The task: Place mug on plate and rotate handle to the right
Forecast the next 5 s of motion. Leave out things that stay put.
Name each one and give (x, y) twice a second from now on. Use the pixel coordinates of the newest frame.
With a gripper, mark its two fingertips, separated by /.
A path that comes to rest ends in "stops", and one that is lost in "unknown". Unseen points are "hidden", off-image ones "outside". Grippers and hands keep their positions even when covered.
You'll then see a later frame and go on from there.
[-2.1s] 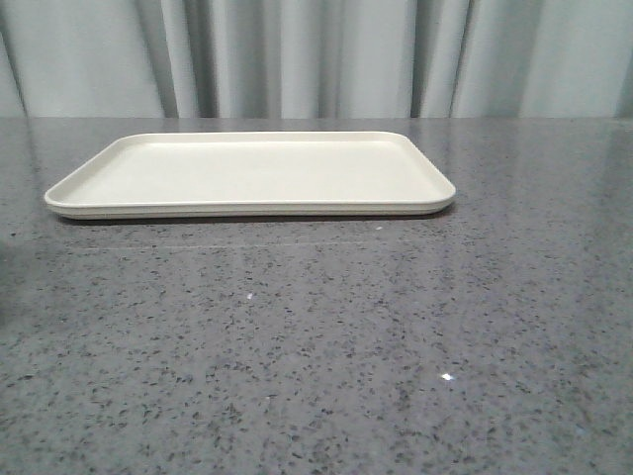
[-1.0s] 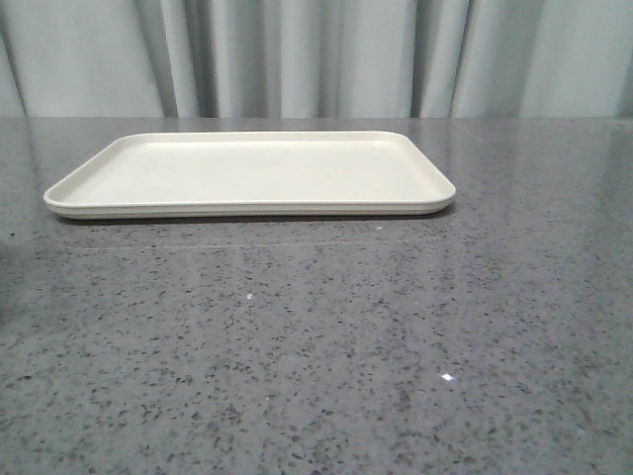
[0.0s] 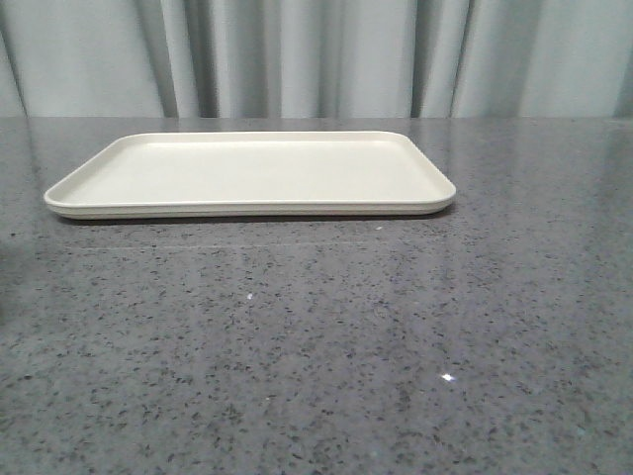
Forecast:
white smiley mug with black handle: hidden hidden hidden hidden hidden hidden hidden hidden (155, 25) (251, 73) (256, 123)
left gripper: outside outside outside outside outside outside outside outside outside (180, 46)/(191, 42) (194, 99)/(205, 96)

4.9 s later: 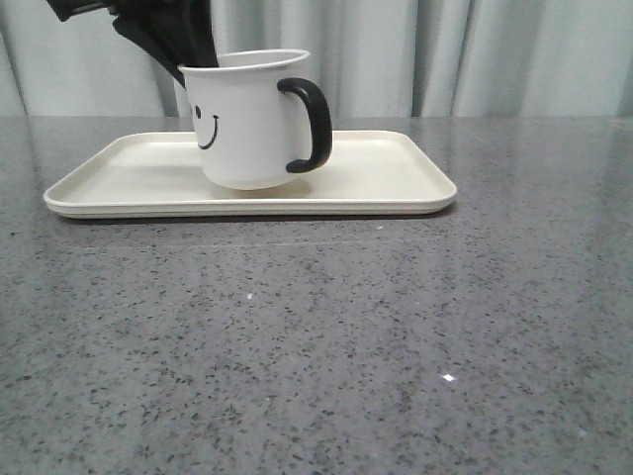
white smiley mug with black handle: (255, 120) (260, 136) (264, 136) stops
left gripper: (193, 96)/(204, 93) (198, 112)/(210, 109) (195, 118)/(220, 114) outside outside outside outside outside outside outside outside

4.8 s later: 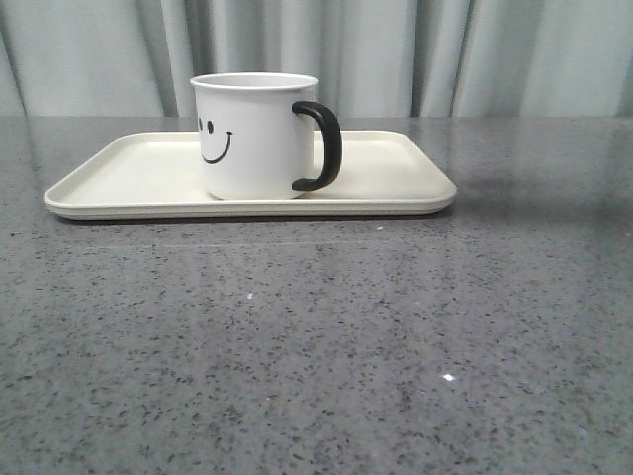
white smiley mug with black handle: (265, 137) (265, 137) (265, 137) (265, 137) (265, 137) (266, 130) (271, 105) (277, 85) (279, 102) (281, 120) (279, 130)
right gripper: outside (282, 27)/(353, 41) (277, 85)/(348, 98) (271, 99)/(343, 110) (275, 100)/(331, 108) (293, 102)/(315, 105) (288, 72)/(301, 74) (278, 47)/(290, 47) (276, 69)/(288, 68) (274, 91)/(287, 89) (272, 102)/(285, 100)

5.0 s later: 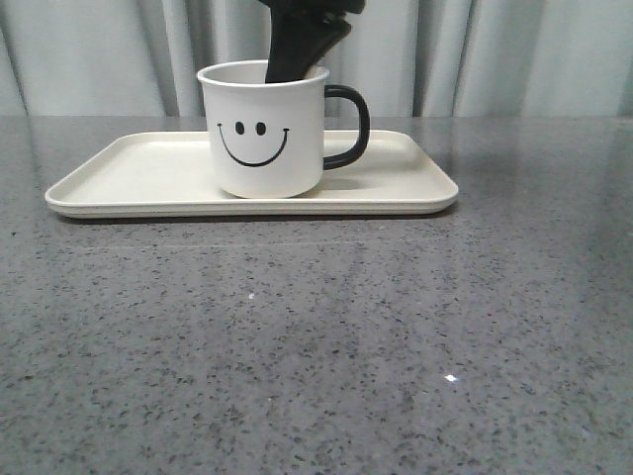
right gripper: (272, 102)/(285, 100) (272, 102)/(285, 100) (271, 102)/(287, 99) (269, 88)/(295, 82) outside outside outside outside outside outside outside

